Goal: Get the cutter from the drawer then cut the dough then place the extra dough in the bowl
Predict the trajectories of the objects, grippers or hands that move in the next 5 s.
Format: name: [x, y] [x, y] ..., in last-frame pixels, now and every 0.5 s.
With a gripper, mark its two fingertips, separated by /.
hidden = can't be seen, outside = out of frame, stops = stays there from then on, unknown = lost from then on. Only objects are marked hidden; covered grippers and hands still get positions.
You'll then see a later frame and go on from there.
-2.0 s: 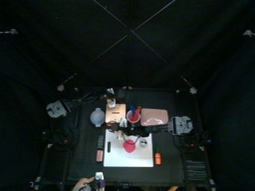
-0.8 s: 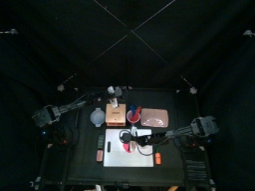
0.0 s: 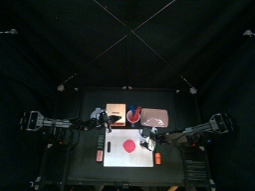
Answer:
metal dough cutter: [143, 143] [143, 143] [143, 143] [142, 144] hidden hidden hidden hidden hidden hidden [129, 146]
left gripper: [122, 117]/[122, 118] [117, 126]/[117, 127] [116, 133]/[116, 134] [116, 133]/[116, 134] [116, 133]/[116, 134] stops
right gripper: [140, 137]/[139, 142] [141, 138]/[139, 144] [141, 140]/[140, 145] [140, 143]/[139, 145] [132, 144]/[132, 146] [129, 144]/[129, 146] stops

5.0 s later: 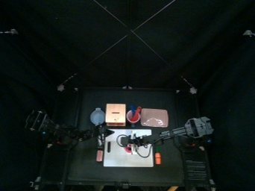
left gripper: [114, 132]/[114, 133] [118, 133]/[118, 134] [123, 136]/[123, 138] [124, 141]/[125, 147] [125, 142]/[126, 149] [126, 142]/[126, 149] [127, 143]/[127, 148] [127, 144]/[127, 148] stops
right gripper: [129, 143]/[129, 148] [132, 142]/[132, 150] [133, 142]/[133, 149] [134, 143]/[135, 147] [133, 143]/[133, 147] [131, 144]/[132, 147] stops

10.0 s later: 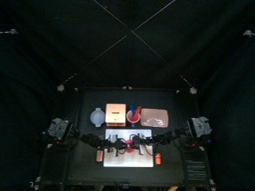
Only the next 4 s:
left gripper: [127, 145]/[127, 147] [127, 145]/[127, 147] [126, 144]/[126, 146] [126, 144]/[126, 147] [126, 143]/[125, 147] [124, 141]/[124, 146] [123, 141]/[123, 145] [123, 142]/[123, 145] [124, 144]/[123, 146]

